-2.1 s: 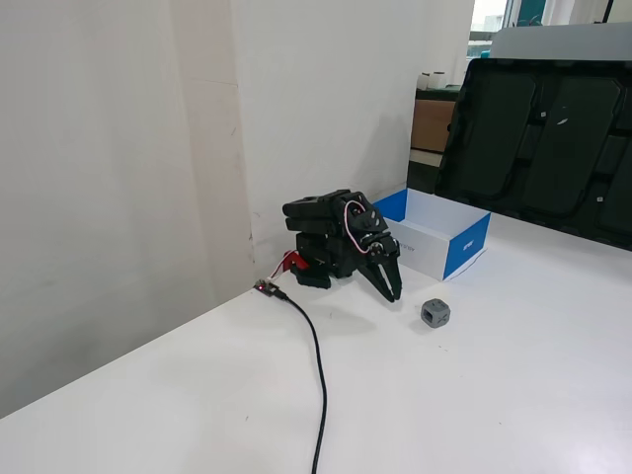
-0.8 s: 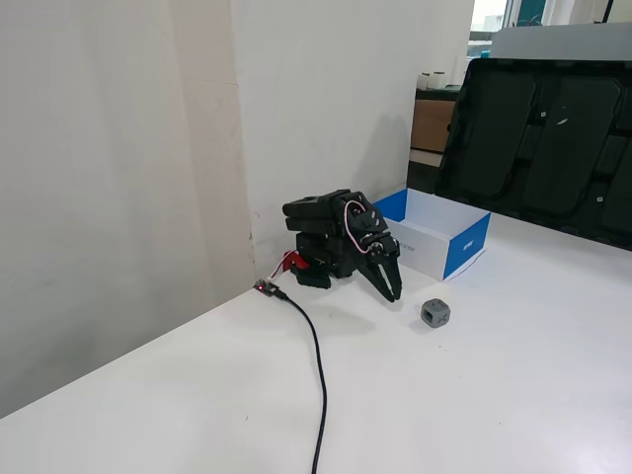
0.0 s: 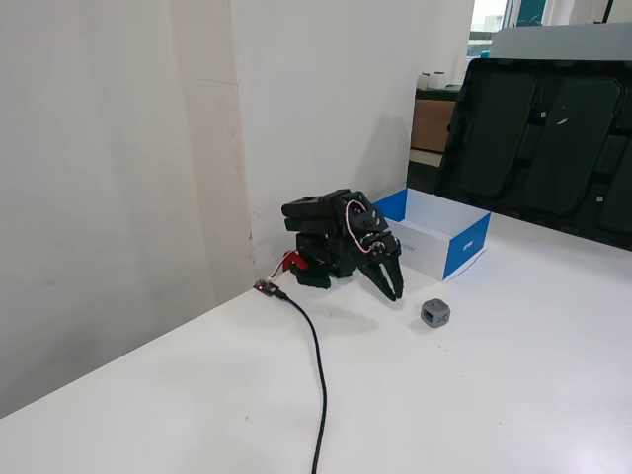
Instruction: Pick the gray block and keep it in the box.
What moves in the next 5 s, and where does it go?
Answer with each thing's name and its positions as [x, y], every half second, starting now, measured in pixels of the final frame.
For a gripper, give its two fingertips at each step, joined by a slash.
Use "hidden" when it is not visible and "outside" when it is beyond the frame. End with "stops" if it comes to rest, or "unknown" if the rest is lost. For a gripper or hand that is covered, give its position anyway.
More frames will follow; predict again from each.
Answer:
gray block: [436, 313] [436, 313] [436, 313] [436, 313] [436, 313] [435, 313] [432, 311] [447, 294] [457, 227] [443, 192] hidden
black robot gripper: [394, 300]/[400, 297] [400, 284]/[406, 281] [413, 275]/[419, 272] [423, 281]/[437, 284] [426, 293]/[454, 302] [424, 301]/[451, 313] [422, 309]/[443, 321] [436, 293]/[459, 305] [446, 231]/[470, 231] [432, 207]/[446, 201] [425, 230]/[435, 227]

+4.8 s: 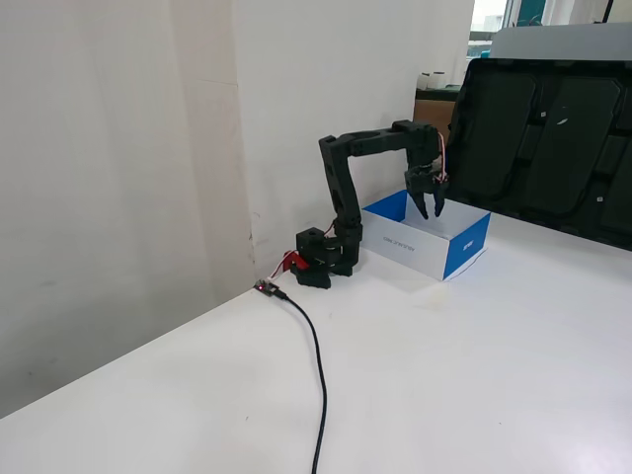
black robot gripper: [427, 218]/[437, 216] [423, 247]/[432, 244] [419, 275]/[427, 272] [413, 296]/[419, 293] [406, 301]/[412, 298] [404, 297]/[410, 293] [399, 298]/[405, 295] stops

